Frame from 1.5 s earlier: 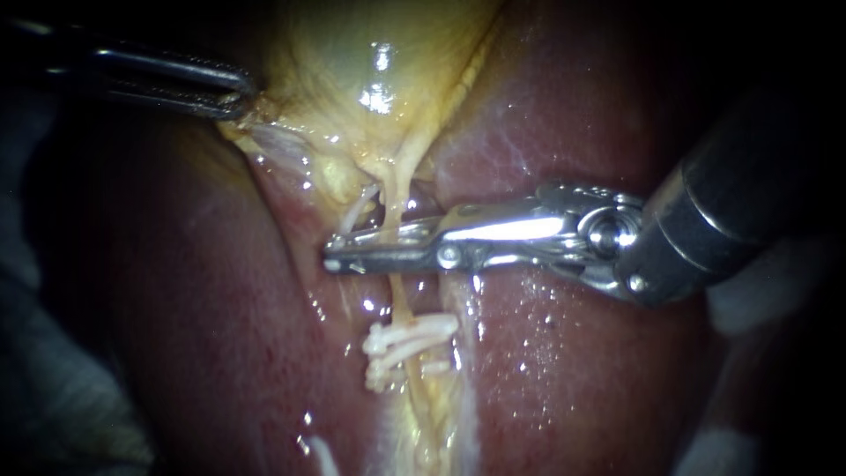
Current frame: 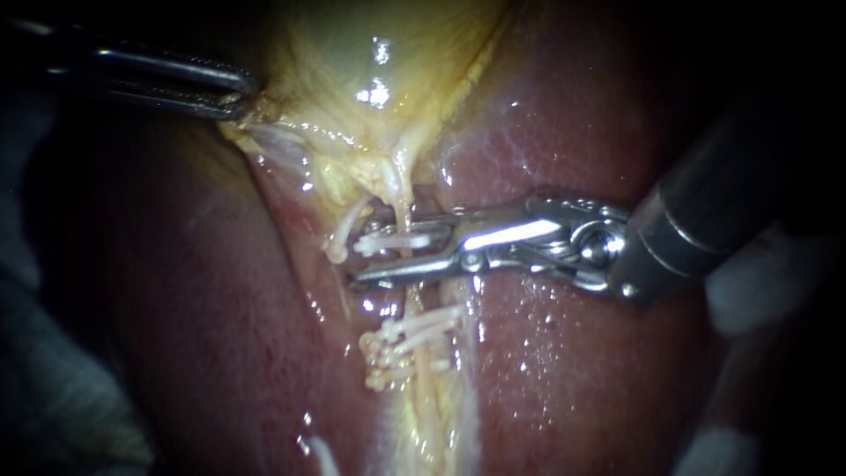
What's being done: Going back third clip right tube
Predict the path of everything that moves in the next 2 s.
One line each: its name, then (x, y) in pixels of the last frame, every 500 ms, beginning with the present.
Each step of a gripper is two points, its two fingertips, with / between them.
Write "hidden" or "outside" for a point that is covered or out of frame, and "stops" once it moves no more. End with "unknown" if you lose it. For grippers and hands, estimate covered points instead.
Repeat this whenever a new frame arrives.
left gripper: (252, 83)/(243, 111) (252, 83)/(243, 111) (252, 83)/(243, 111) (251, 83)/(242, 111) (272, 92)/(263, 119)
right gripper: (362, 227)/(350, 279) (384, 219)/(374, 285) (430, 205)/(422, 283) (485, 210)/(482, 295) (510, 214)/(509, 303)

